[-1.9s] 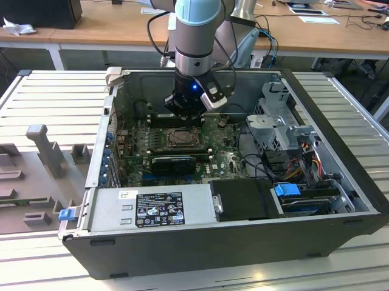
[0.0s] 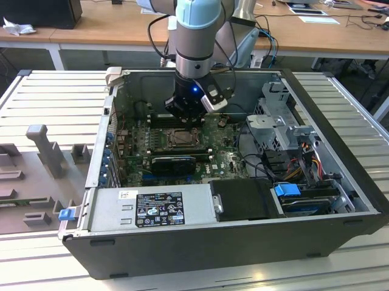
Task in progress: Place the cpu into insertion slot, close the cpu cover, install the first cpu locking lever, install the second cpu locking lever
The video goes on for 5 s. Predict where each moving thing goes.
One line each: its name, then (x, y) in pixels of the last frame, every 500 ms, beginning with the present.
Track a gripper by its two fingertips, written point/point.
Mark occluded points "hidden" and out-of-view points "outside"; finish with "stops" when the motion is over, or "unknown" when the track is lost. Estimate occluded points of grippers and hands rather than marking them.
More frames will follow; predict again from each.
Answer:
gripper: (188, 128)/(188, 128) (188, 125)/(188, 125) (189, 123)/(188, 123) (189, 123)/(189, 123) (189, 124)/(189, 125) (190, 118)/(189, 118) (190, 117)/(190, 117) (191, 122)/(190, 122) (191, 132)/(191, 132) (191, 135)/(191, 135) (191, 140)/(191, 140)

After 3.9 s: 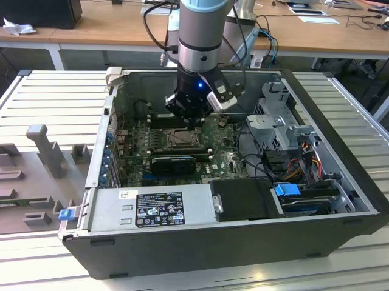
gripper: (191, 130)/(191, 130) (191, 134)/(191, 134) (191, 139)/(191, 139) (190, 142)/(190, 142) (182, 142)/(182, 142) (180, 145)/(179, 145) (174, 148)/(174, 148) (170, 149)/(169, 149) (169, 149)/(168, 149) stops

